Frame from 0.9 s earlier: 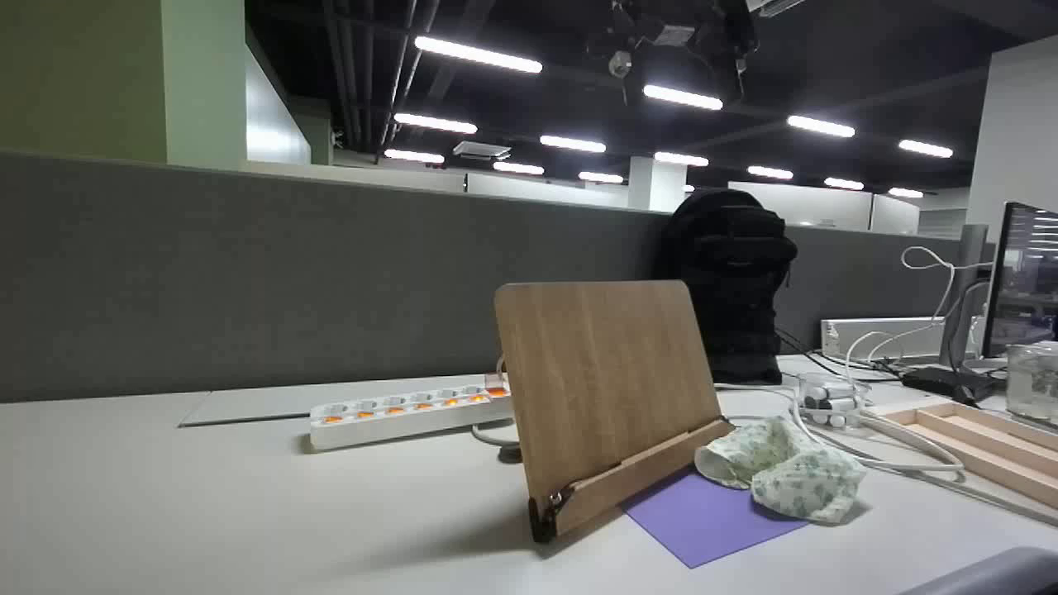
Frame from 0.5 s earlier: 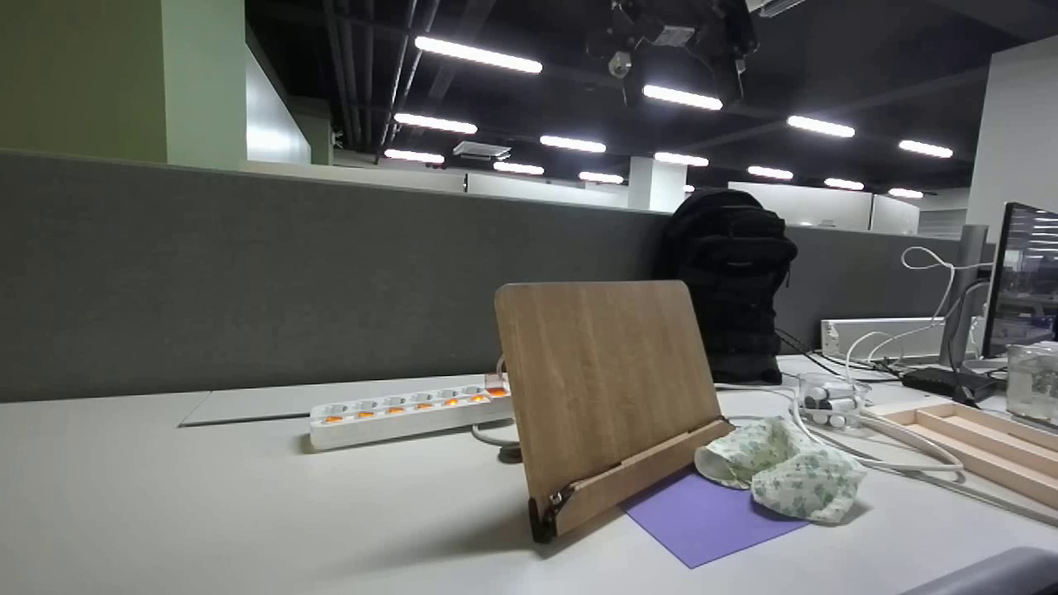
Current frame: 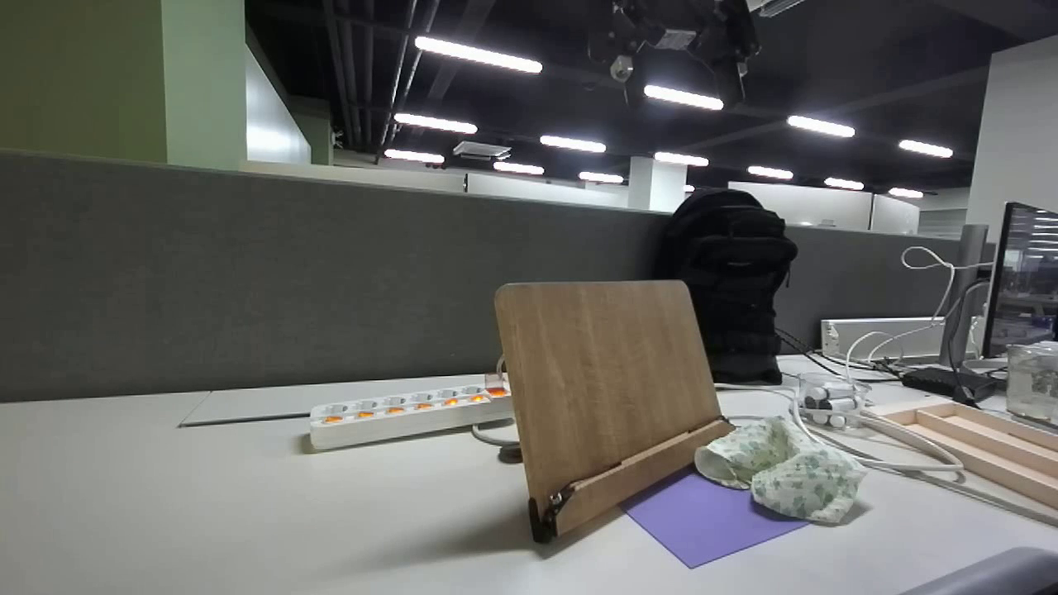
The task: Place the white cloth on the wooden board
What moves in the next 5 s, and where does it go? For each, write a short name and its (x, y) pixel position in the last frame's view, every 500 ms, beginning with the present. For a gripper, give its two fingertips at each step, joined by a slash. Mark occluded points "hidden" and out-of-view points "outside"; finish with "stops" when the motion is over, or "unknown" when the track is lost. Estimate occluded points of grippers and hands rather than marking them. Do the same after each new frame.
gripper: (728, 110)/(643, 106) (782, 207)/(698, 206) (835, 258)/(748, 255) (835, 267)/(759, 274) (856, 323)/(783, 334) (868, 389)/(790, 395) (875, 423)/(795, 427) (877, 434)/(799, 439) (855, 441)/(791, 446) (824, 451)/(798, 453) (795, 444)/(793, 444)

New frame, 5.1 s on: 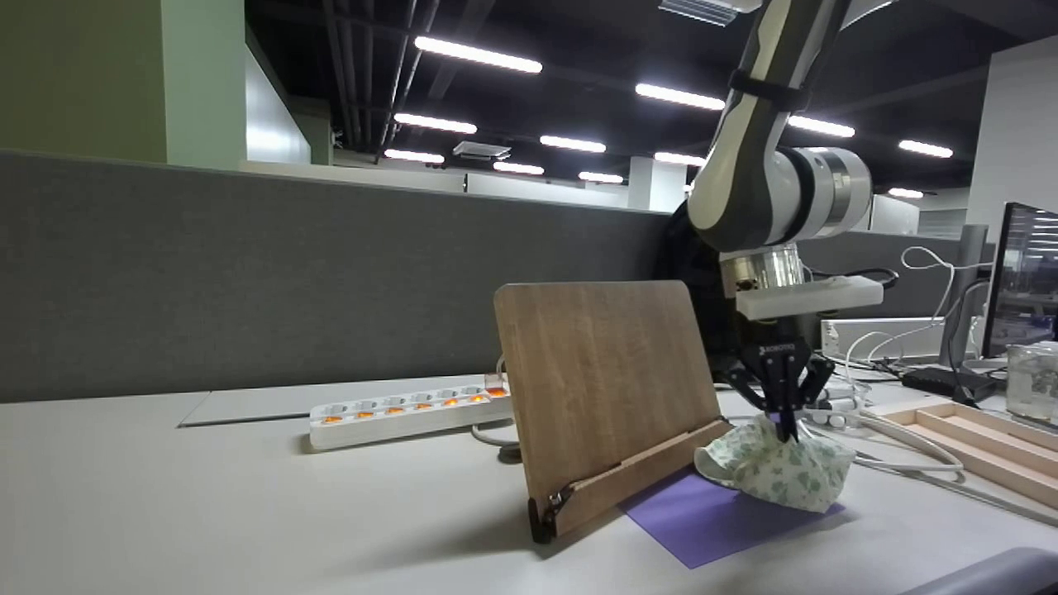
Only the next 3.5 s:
white cloth with green pattern: (777, 466) (714, 399) (665, 333) (646, 303) (639, 295) (640, 303) (640, 309) (647, 318)
gripper: (789, 438)/(788, 438) (718, 331)/(716, 331) (661, 245)/(660, 245) (632, 221)/(631, 221) (614, 226)/(613, 226) (609, 247)/(608, 247) (604, 260)/(596, 259) (610, 245)/(577, 239)

